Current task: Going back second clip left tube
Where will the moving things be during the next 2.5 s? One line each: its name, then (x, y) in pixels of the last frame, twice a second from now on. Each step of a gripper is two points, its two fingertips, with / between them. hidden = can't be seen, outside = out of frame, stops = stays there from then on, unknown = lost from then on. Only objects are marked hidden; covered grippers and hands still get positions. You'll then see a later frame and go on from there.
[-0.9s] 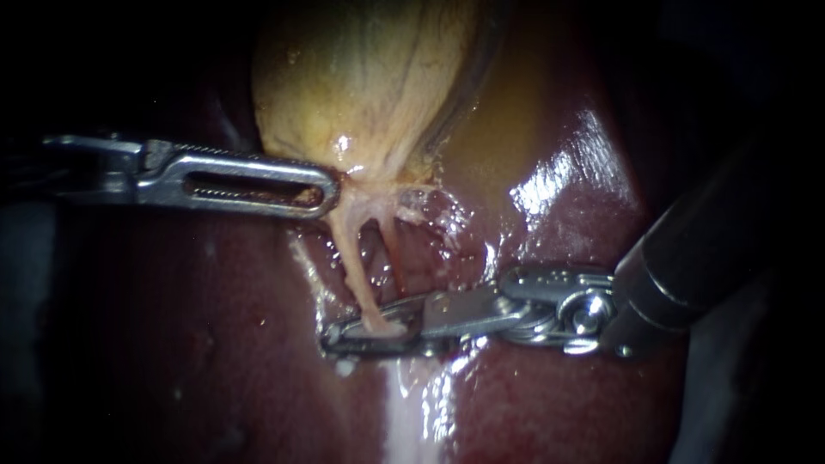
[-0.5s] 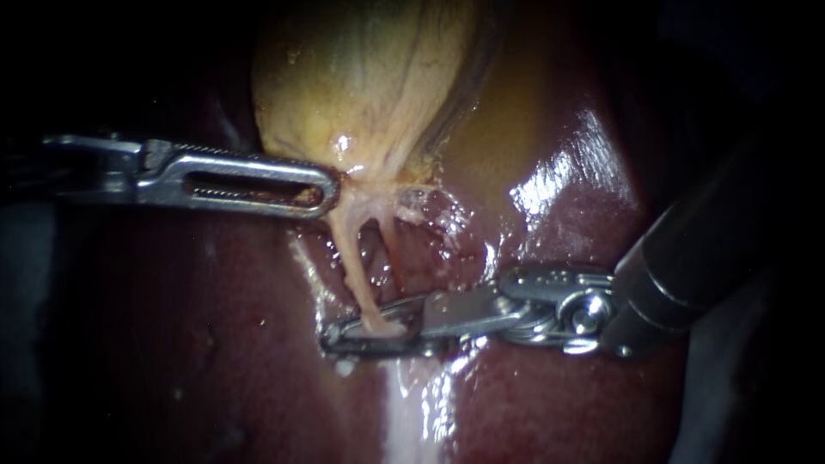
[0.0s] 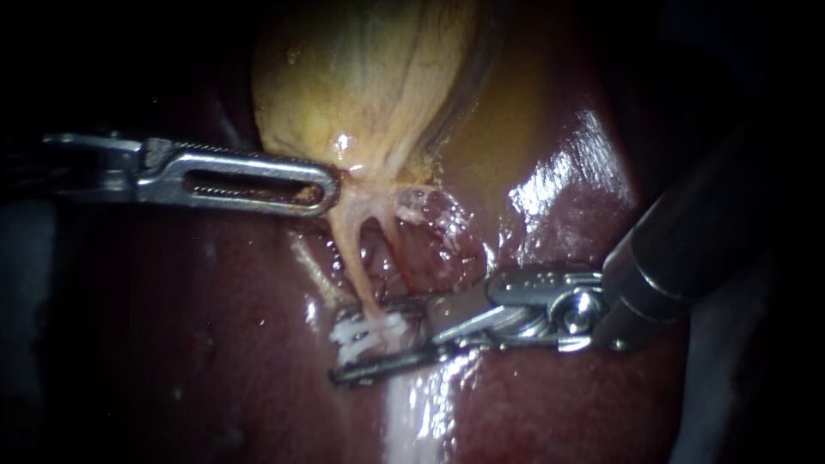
pale tissue tube: (357, 272) (365, 268) (363, 272) (362, 275) (363, 276) (388, 284)
left gripper: (338, 188)/(333, 197) (338, 188)/(333, 197) (337, 188)/(332, 197) (336, 188)/(331, 197) (342, 189)/(336, 198) (371, 202)/(365, 211)
right gripper: (335, 313)/(331, 379) (353, 291)/(348, 357) (385, 292)/(384, 361) (432, 272)/(429, 348) (483, 233)/(489, 316) (494, 236)/(503, 320)

